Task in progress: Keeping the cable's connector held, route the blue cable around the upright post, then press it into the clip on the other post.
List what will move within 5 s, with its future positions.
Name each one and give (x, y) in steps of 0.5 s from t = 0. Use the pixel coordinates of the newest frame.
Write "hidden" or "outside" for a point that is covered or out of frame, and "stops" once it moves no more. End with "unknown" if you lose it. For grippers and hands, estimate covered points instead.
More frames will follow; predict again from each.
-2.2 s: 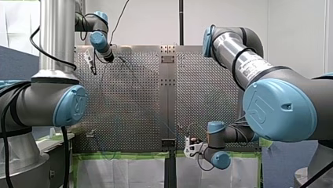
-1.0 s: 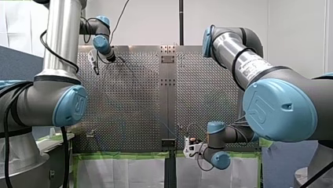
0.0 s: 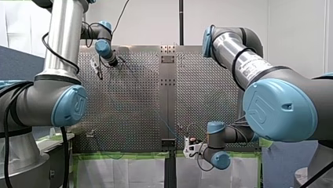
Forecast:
robot's left gripper: (116, 62) (119, 68) (114, 68) (115, 63) (115, 62) (117, 60) (116, 52) (116, 49) (116, 53) (118, 43) (118, 48)

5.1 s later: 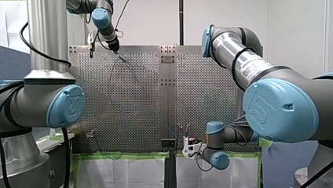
robot's left gripper: (118, 48) (119, 51) (115, 51) (120, 50) (131, 52) (138, 63) (139, 74) (140, 74) (138, 85) (135, 87) (135, 95)

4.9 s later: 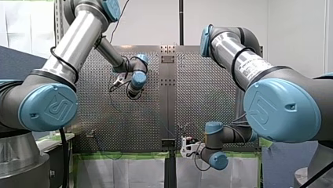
robot's left gripper: (135, 93) (137, 102) (139, 106) (147, 112) (152, 114) (155, 124) (160, 130) (164, 137) (167, 136) stops

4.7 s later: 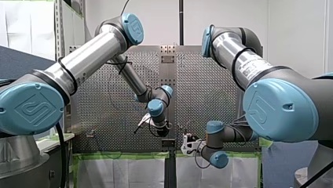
thin blue cable: (131, 110) (132, 110) (133, 110) (134, 110) (134, 110) (135, 110) (135, 110) (135, 110) (135, 110) (135, 122) (136, 139)
robot's left gripper: (166, 135) (171, 134) (175, 132) (177, 132) (175, 130) (175, 133) (174, 133) (173, 133) (174, 130) (175, 135) (175, 133)
robot's right gripper: (190, 139) (195, 139) (204, 138) (209, 136) (211, 135) (210, 133) (210, 131) (209, 129) stops

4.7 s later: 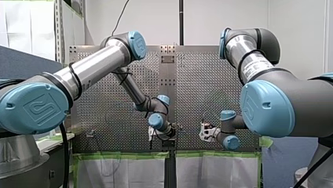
thin blue cable: (135, 130) (137, 145) (139, 156) (139, 159) stops
robot's left gripper: (175, 133) (175, 131) (174, 125) (173, 125) (171, 129) (175, 130) (176, 134) (178, 131) (179, 131) (178, 125) (173, 120)

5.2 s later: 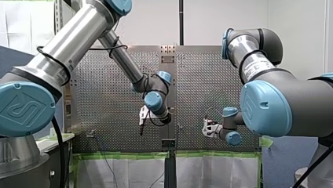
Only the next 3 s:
robot's left gripper: (169, 119) (161, 116) (153, 111) (156, 95) stops

